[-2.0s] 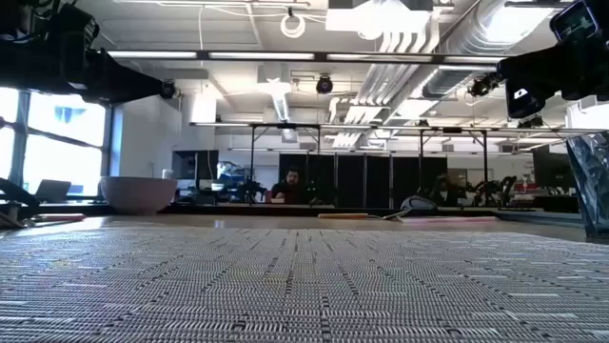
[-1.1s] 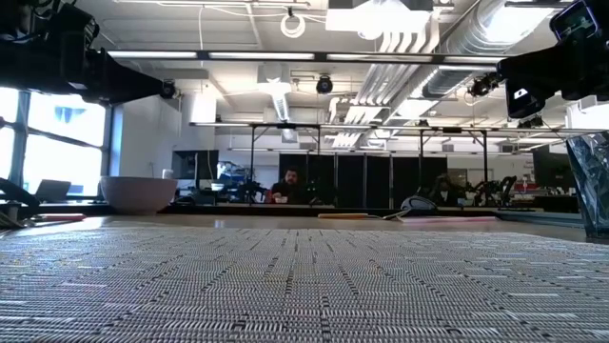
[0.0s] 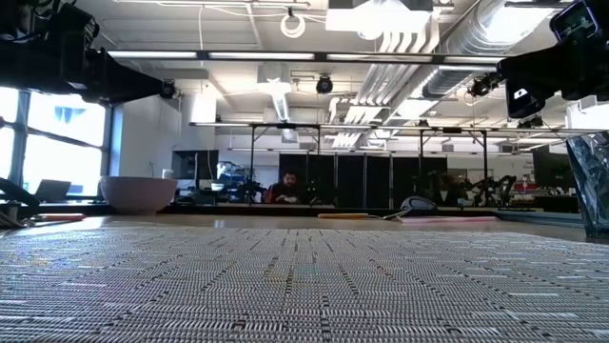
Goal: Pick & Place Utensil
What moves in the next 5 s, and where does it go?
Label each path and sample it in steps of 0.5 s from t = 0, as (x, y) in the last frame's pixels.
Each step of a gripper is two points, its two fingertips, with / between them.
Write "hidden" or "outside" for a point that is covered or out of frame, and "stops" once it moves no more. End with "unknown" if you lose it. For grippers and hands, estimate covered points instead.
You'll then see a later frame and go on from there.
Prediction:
lavender bowl: (138, 194) (138, 194) (138, 194) (138, 194) (138, 194) (138, 194) (138, 194) (144, 191) (174, 170) (214, 149) (269, 142)
robot's left gripper: (162, 93)/(162, 90) (162, 54)/(159, 44) (177, 70)/(179, 61) (178, 98)/(186, 94) (162, 157)/(177, 154) (155, 178)/(173, 179) (156, 183)/(167, 184) (170, 178)/(171, 178) (207, 148)/(207, 148) (230, 113)/(230, 113) (271, 103)/(271, 103)

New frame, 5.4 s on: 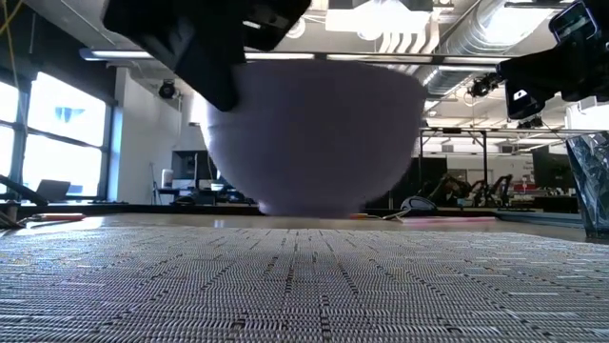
lavender bowl: (314, 136) (319, 158) (312, 171) stops
red-handled utensil: (40, 219) (40, 219) (40, 219) (40, 219) (40, 219) (41, 219) (44, 219) (47, 219) (69, 220) (83, 220) (88, 211)
robot's left gripper: (244, 93)/(244, 93) (237, 100)/(231, 99) (267, 79)/(237, 71) (277, 8)/outside (199, 121)/(198, 120) (58, 177)/(68, 187) (35, 208)/(47, 218) (44, 214)/(52, 221) (85, 217)/(93, 221) (82, 227)/(84, 229) (85, 227)/(86, 228)

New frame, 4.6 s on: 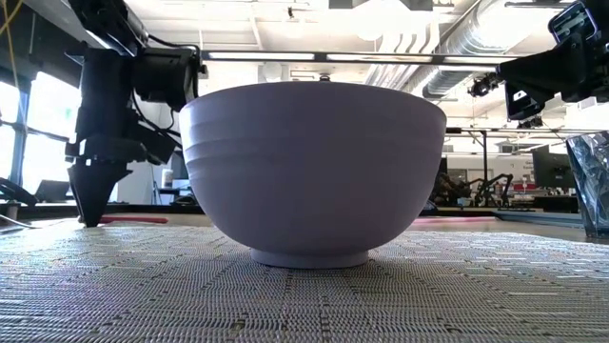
red-handled utensil: (84, 220) (89, 209) (146, 164) (253, 59) (326, 50) (370, 103) (374, 149) (375, 157) stops
robot's left gripper: (81, 228)/(83, 230) (88, 222)/(89, 223) (145, 169)/(146, 169) (262, 34)/(263, 29) (348, 16)/(349, 8) (376, 109)/(379, 103) (370, 143)/(374, 135) (359, 129)/(362, 118) (346, 89)/(349, 81) (353, 146)/(356, 143) (326, 152)/(329, 151)

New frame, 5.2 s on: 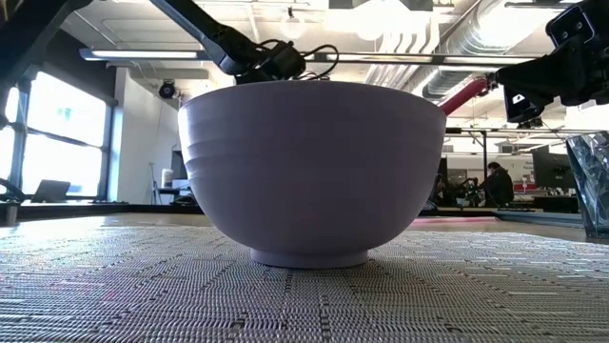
robot's left gripper: (320, 154)/(324, 153) (317, 155)/(320, 155) (295, 178)/(299, 177) (316, 139)/(319, 137) (316, 135)/(319, 132) (313, 137)/(317, 135) (306, 159)/(309, 156) (289, 151)/(292, 148) (274, 151)/(277, 147) (251, 126)/(254, 123) (238, 117)/(241, 117)
robot's right gripper: (496, 76)/(496, 76) (491, 49)/(491, 49) (466, 46)/(466, 46) (401, 92)/(401, 92) (364, 152)/(369, 153) (354, 203)/(359, 202) (364, 219)/(368, 218) (366, 221)/(368, 221) (356, 222)/(359, 222) (336, 206)/(339, 206) (299, 146)/(301, 147)

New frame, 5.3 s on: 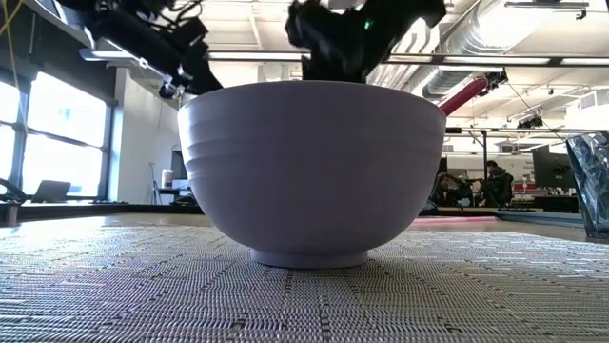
red-handled utensil: (375, 157) (375, 157) (377, 156) (404, 141) (411, 136) stops
yellow-handled utensil: hidden hidden (226, 110) (206, 120) (202, 117) stops
robot's left gripper: (226, 98)/(229, 97) (227, 91)/(229, 88) (224, 83)/(226, 78) (223, 84)/(225, 80) (222, 87)/(224, 82) (216, 97)/(218, 92) (216, 96)/(218, 92) (213, 101)/(214, 97) stops
robot's right gripper: (285, 124)/(287, 126) (247, 59)/(249, 65) (248, 107)/(249, 113) (255, 100)/(256, 111) (389, 124)/(390, 126) (483, 158)/(486, 159) (534, 177)/(533, 177) (574, 180)/(560, 184) outside outside (562, 166)/(563, 172)

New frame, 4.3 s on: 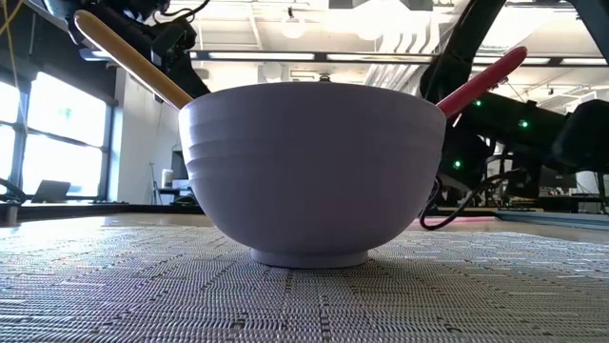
blue textured glass: hidden hidden (537, 151) (541, 156) (529, 169) (522, 175) stops
robot's right gripper: outside outside (505, 149)/(518, 161) (530, 137)/(547, 154) (519, 161)/(534, 176) (431, 152)/(448, 165) (423, 125)/(438, 136) (442, 150)/(470, 147) (436, 193)/(469, 195) (450, 204)/(476, 206) (451, 217)/(469, 218)

